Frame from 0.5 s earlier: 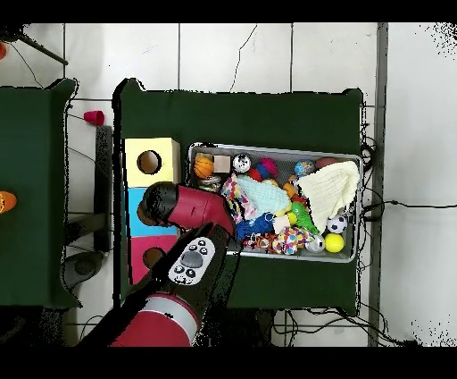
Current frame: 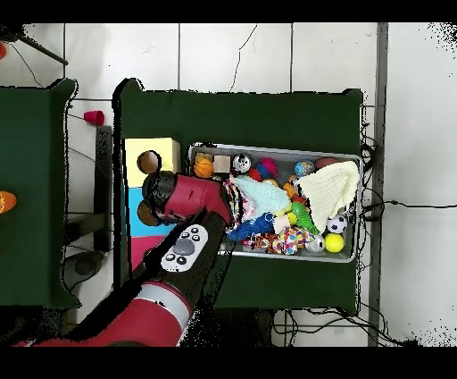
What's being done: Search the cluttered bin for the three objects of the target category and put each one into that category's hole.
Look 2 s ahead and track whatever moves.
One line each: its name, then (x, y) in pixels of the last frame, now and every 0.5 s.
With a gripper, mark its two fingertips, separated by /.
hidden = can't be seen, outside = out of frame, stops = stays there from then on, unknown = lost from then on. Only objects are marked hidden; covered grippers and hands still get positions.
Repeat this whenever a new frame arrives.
gripper: (199, 217)/(203, 230) (211, 209)/(215, 221) (214, 209)/(217, 217) (219, 209)/(219, 209) (222, 206)/(222, 206)

